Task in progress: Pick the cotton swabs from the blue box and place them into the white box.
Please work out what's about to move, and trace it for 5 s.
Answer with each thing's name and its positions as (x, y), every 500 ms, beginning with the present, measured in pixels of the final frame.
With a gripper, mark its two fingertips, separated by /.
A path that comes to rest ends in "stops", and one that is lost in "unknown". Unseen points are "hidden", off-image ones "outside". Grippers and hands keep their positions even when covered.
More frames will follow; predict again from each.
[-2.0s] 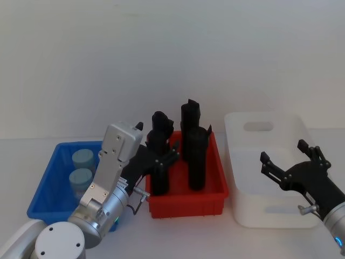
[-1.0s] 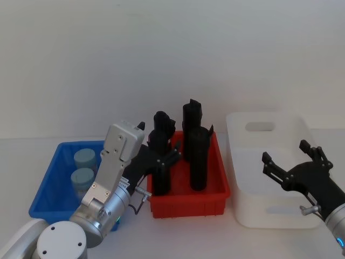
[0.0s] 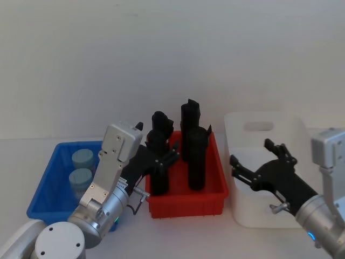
black garbage bag roll: (198, 158) (198, 158) (198, 158) (198, 158) (198, 158) (198, 158) (198, 158) (195, 159) (196, 154) (202, 128) (217, 93)
robot's right gripper: (239, 158)/(272, 143) (190, 161)/(219, 142) (180, 142)/(209, 124) (189, 133)/(219, 116) (184, 137)/(213, 123) (179, 139)/(207, 125) (177, 145)/(204, 131) (181, 144)/(198, 135) (184, 142)/(197, 135) (190, 112)/(205, 106) (210, 67)/(228, 61)

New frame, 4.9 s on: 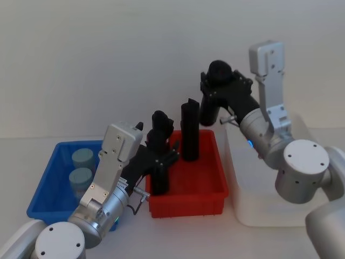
black garbage bag roll: (214, 93) (228, 96) (241, 99) (251, 118) (252, 136) (243, 138) (239, 138) (241, 138) stops
robot's left gripper: (141, 128)/(176, 145) (141, 128)/(176, 145) (141, 128)/(176, 145) (141, 128)/(176, 145) (141, 128)/(176, 145) (132, 120)/(167, 138) (84, 116)/(120, 134) (62, 142)/(98, 155) (76, 153)/(109, 164) (81, 152)/(113, 164) (74, 161)/(105, 172)
robot's right gripper: (204, 77)/(221, 71) (231, 57)/(250, 51) (233, 77)/(250, 72) (244, 84)/(261, 80) (243, 87)/(273, 80) (244, 87)/(276, 80) stops

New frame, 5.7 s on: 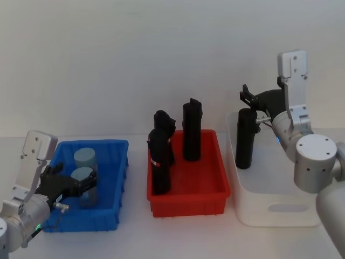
cotton swab jar with blue lid: (83, 188) (83, 188) (83, 188) (83, 188) (83, 188) (83, 188) (87, 188) (90, 183) (94, 164) (100, 132) (115, 121)
robot's left gripper: (60, 168)/(91, 177) (63, 166)/(94, 176) (71, 162)/(100, 173) (67, 167)/(96, 177) (72, 173)/(100, 183) (74, 176)/(101, 186) (79, 178)/(97, 185) (79, 177)/(98, 184) (84, 159)/(103, 165) (91, 122)/(110, 131) (116, 95)/(135, 109)
robot's right gripper: (244, 88)/(277, 80) (244, 88)/(277, 80) (244, 88)/(277, 80) (244, 88)/(277, 80) (244, 88)/(277, 80) (244, 88)/(277, 80) (244, 88)/(277, 80) (244, 88)/(277, 80) (244, 88)/(277, 80) (244, 87)/(277, 79) (228, 82)/(260, 72)

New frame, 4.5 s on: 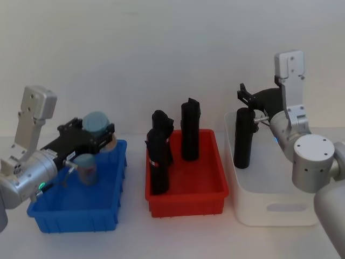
cotton swab jar with blue lid: (100, 132) (115, 121) (130, 110) (142, 100) (145, 94) (148, 88) (143, 89) (144, 94) (149, 101) (154, 107) (156, 108)
robot's left gripper: (91, 122)/(110, 131) (116, 95)/(135, 109) (130, 89)/(148, 105) (134, 86)/(152, 102) (135, 75)/(154, 88) (138, 76)/(156, 86) (134, 79)/(152, 87) (132, 80)/(150, 87) (140, 89)/(158, 98) (146, 96)/(164, 105) (149, 97)/(167, 106)
robot's right gripper: (244, 87)/(277, 79) (228, 82)/(260, 72) (210, 81)/(241, 69) (192, 96)/(220, 80) (172, 117)/(196, 95) (157, 140)/(177, 111) (158, 142)/(178, 112) (162, 142)/(182, 114) (158, 133)/(180, 105) (154, 127)/(176, 100) (149, 125)/(171, 98)

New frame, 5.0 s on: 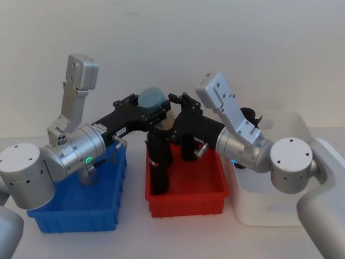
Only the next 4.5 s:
cotton swab jar with blue lid: (156, 108) (157, 108) (159, 107) (165, 105) (176, 102) (208, 97) (239, 96) (257, 126) (258, 172) (254, 183)
robot's right gripper: (149, 125)/(171, 98) (150, 120)/(166, 100) (150, 118)/(165, 101) (151, 118)/(165, 100) (163, 112)/(178, 96) (195, 106)/(211, 91) (230, 101)/(249, 90) (251, 109)/(271, 103) (250, 117)/(280, 111) (250, 119)/(281, 114)

